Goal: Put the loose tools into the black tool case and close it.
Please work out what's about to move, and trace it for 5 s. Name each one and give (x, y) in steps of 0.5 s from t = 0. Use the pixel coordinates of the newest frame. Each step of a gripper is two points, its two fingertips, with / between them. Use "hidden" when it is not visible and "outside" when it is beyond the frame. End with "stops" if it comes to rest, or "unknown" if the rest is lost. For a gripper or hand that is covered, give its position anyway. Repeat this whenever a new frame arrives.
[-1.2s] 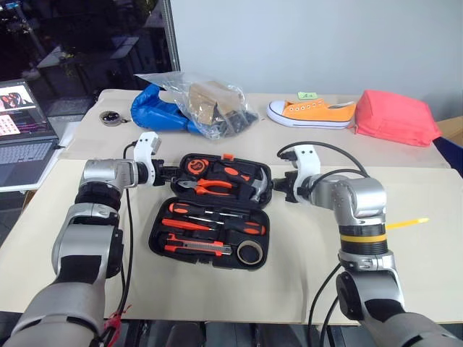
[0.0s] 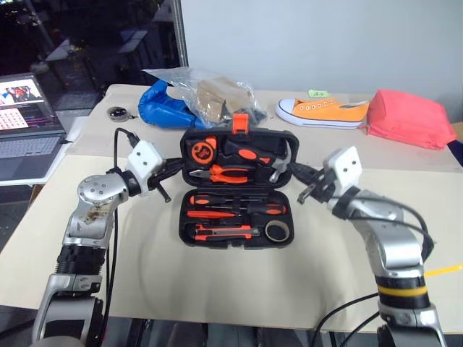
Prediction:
black tool case with orange latch: (238, 187) (226, 224) (229, 227) (218, 209) (216, 205) (216, 205) (216, 205) (214, 204) (213, 203) stops
left gripper: (187, 160)/(185, 165) (160, 207)/(163, 216) (160, 236)/(164, 276) (174, 231)/(184, 271) (199, 221)/(210, 249) (196, 222)/(206, 252) (197, 222)/(207, 252) (201, 221)/(211, 251) (203, 220)/(213, 249) (202, 219)/(211, 248) (201, 218)/(210, 247)
right gripper: (287, 164)/(289, 168) (318, 238)/(317, 240) (286, 267)/(284, 281) (265, 213)/(265, 216) (256, 215)/(243, 235) (244, 223)/(226, 242) (242, 223)/(229, 232) (240, 218)/(225, 231) (235, 220)/(225, 230) (233, 227)/(230, 230) (239, 231)/(237, 233)

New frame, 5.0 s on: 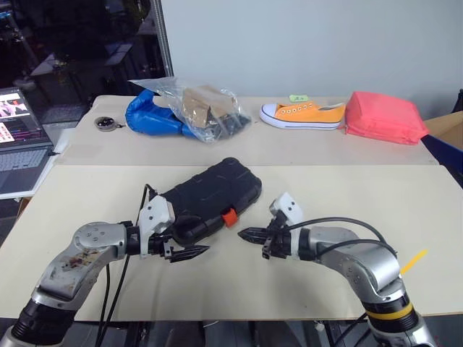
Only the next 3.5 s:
left gripper: (201, 218)/(210, 247) (199, 216)/(208, 244) (199, 216)/(209, 243) (198, 216)/(209, 243) (198, 216)/(208, 243) (192, 215)/(204, 242) (167, 224)/(183, 251) (141, 241)/(158, 268)
right gripper: (239, 231)/(237, 233) (231, 218)/(229, 220) (228, 214)/(227, 216) (223, 209)/(224, 211) (219, 206)/(220, 208) (233, 212)/(229, 218) (287, 224)/(274, 243) (335, 229)/(318, 262)

